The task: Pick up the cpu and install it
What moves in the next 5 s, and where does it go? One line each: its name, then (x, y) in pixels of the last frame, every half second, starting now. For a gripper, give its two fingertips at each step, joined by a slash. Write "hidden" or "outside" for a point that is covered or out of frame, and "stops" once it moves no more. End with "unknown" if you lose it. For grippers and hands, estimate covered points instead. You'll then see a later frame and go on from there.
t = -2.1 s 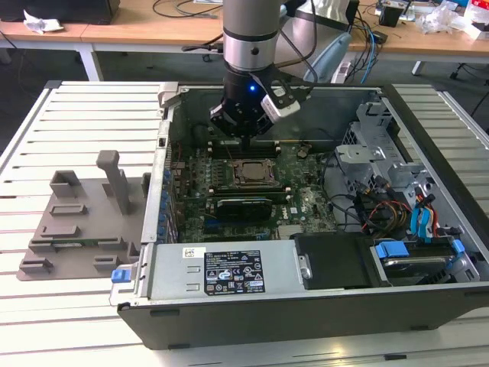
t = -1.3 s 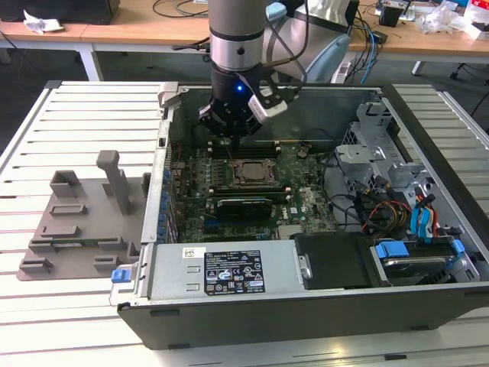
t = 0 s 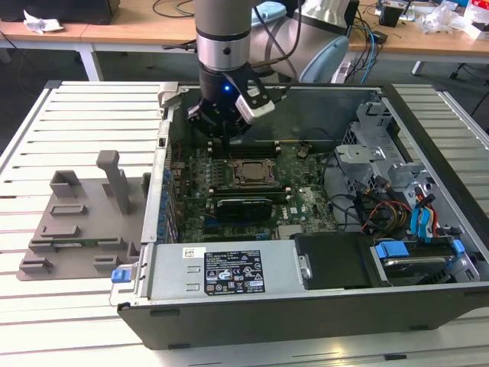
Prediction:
silver hooked socket lever: (228, 152) (228, 152) (228, 152) (228, 152) (230, 151) (232, 150) (233, 149) (242, 151) (248, 152) stops
gripper: (224, 151)/(224, 151) (217, 151)/(217, 151) (213, 146)/(212, 146) (214, 143)/(214, 143) (221, 143)/(220, 143) (226, 143)/(226, 143) (230, 143)/(230, 143) (234, 143)/(234, 143) (234, 144)/(234, 144) (234, 146)/(234, 147) (234, 149)/(234, 149)

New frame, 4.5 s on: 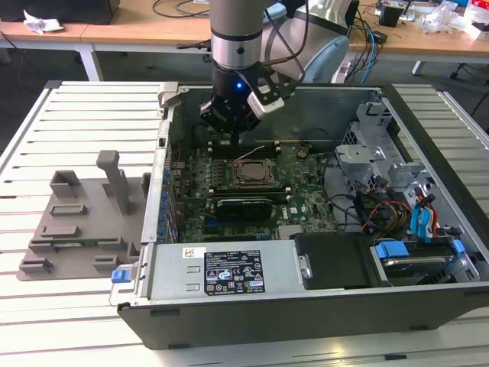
gripper: (234, 146)/(234, 147) (234, 149)/(234, 149) (234, 150)/(234, 151) (234, 154)/(234, 154) (234, 155)/(234, 155) (234, 156)/(234, 156) (237, 158)/(237, 158) (241, 159)/(241, 159) (242, 159)/(241, 159) (242, 157)/(241, 157) (248, 157)/(247, 157)

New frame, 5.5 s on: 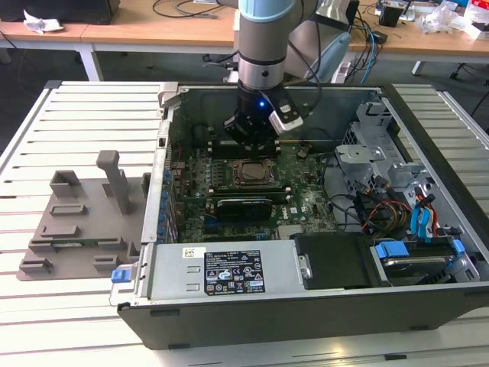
gripper: (254, 158)/(254, 158) (257, 158)/(257, 158) (258, 159)/(258, 159) (259, 158)/(259, 158) (259, 159)/(259, 159) (260, 164)/(260, 164) (261, 166)/(260, 166) (261, 165)/(260, 165) (261, 163)/(261, 163) stops

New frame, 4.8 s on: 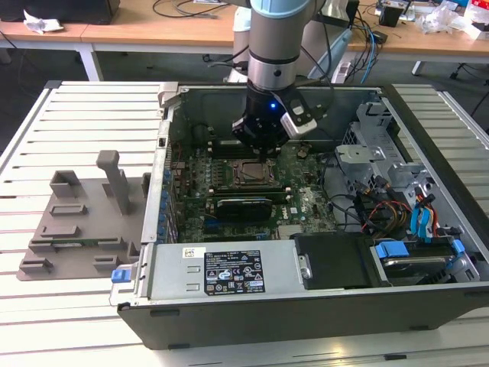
gripper: (262, 160)/(261, 160) (262, 158)/(262, 158) (262, 154)/(262, 154) (263, 154)/(263, 154) (264, 158)/(264, 158) (264, 157)/(264, 157) (264, 157)/(264, 157) (264, 157)/(264, 157) (265, 158)/(264, 158) (265, 162)/(265, 162) (266, 169)/(266, 169)

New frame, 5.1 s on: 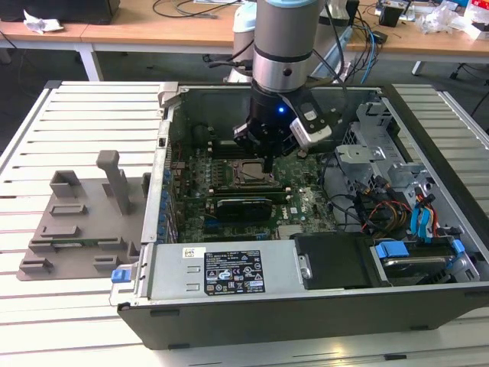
gripper: (267, 171)/(266, 171) (266, 174)/(266, 174) (264, 161)/(264, 161) (264, 160)/(264, 160) (264, 162)/(263, 162) (263, 163)/(263, 163) (263, 165)/(263, 165) (262, 169)/(262, 169) (262, 177)/(262, 177) (251, 181)/(251, 181) (238, 185)/(237, 185)

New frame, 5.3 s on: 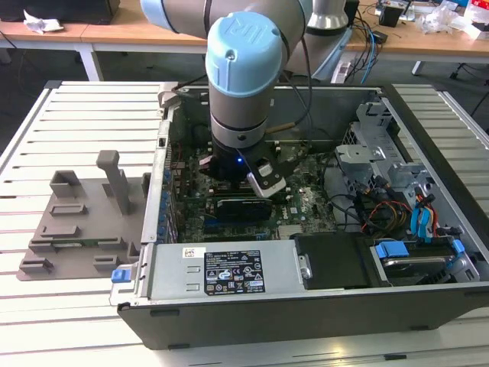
gripper: (234, 186)/(234, 186) (230, 186)/(230, 186) (229, 185)/(229, 185) (230, 183)/(229, 183) (231, 181)/(231, 181) (236, 180)/(236, 180) (241, 180)/(241, 180) (252, 179)/(252, 180) (266, 178)/(265, 178) (270, 174)/(270, 174) (270, 167)/(270, 167)

